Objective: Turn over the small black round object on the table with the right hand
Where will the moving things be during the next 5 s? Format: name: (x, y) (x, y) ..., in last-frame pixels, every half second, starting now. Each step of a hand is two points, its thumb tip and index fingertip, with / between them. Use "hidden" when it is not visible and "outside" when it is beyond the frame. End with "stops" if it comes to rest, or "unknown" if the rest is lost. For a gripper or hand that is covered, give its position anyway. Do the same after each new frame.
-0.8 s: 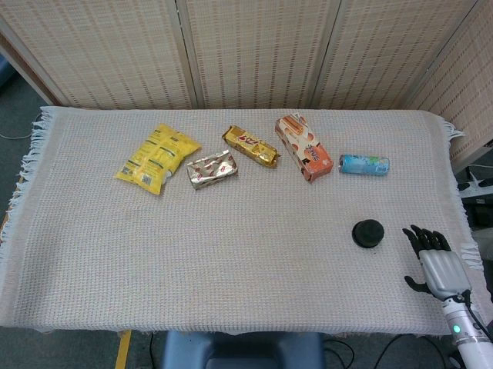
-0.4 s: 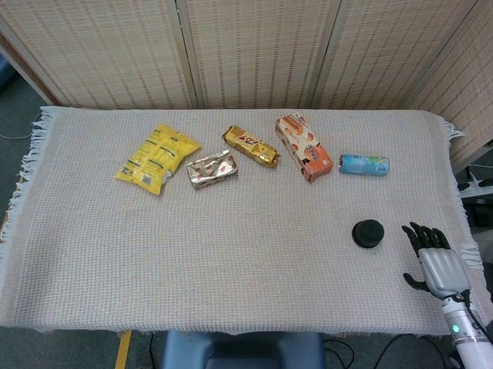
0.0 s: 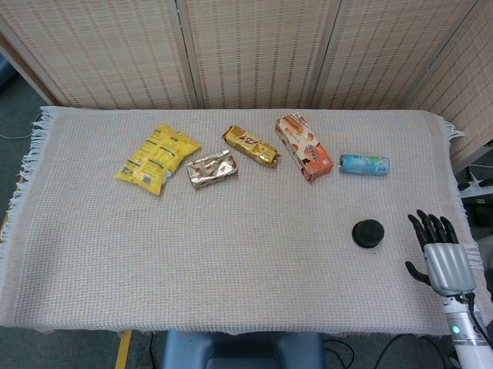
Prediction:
black round dice cup cover: (369, 233) (369, 233) (369, 233) (369, 233) (368, 233) (374, 230) (357, 219) (374, 217) (371, 215) (365, 216) (374, 222)
black round base with dice: (367, 234) (367, 234) (367, 234) (367, 234) (367, 234) (372, 231) (354, 220) (372, 218) (368, 215) (361, 216) (371, 222)
right robot hand: (407, 262)/(409, 215) (399, 252)/(400, 205) (380, 244)/(378, 200) (370, 248)/(367, 206) (366, 247)/(361, 216) (369, 244)/(367, 215) (351, 234)/(349, 203) (369, 233)/(367, 201) (365, 230)/(364, 198) (358, 231)/(357, 199) (369, 237)/(366, 205)

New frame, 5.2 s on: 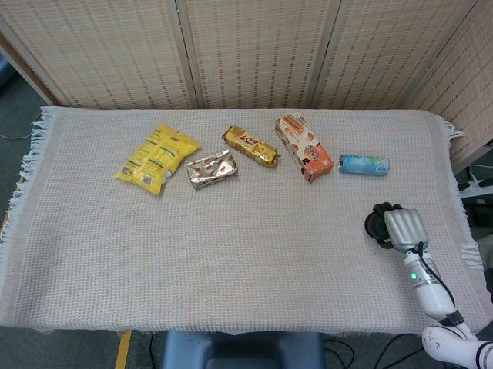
black round dice cup cover: (381, 225) (360, 232) (362, 234) (364, 235) (363, 234) (364, 234) (364, 234) (376, 240) (401, 253) (407, 258) (407, 258)
black round base with dice: (380, 225) (358, 232) (360, 234) stops
right robot hand: (377, 240)/(374, 208) (357, 245)/(354, 217) (360, 248)/(355, 219) (364, 251)/(356, 222) (365, 251)/(358, 208) (367, 250)/(360, 219) (367, 248)/(361, 219) (379, 254)/(373, 224) (401, 267)/(397, 232) (410, 271)/(405, 223) (414, 268)/(409, 214)

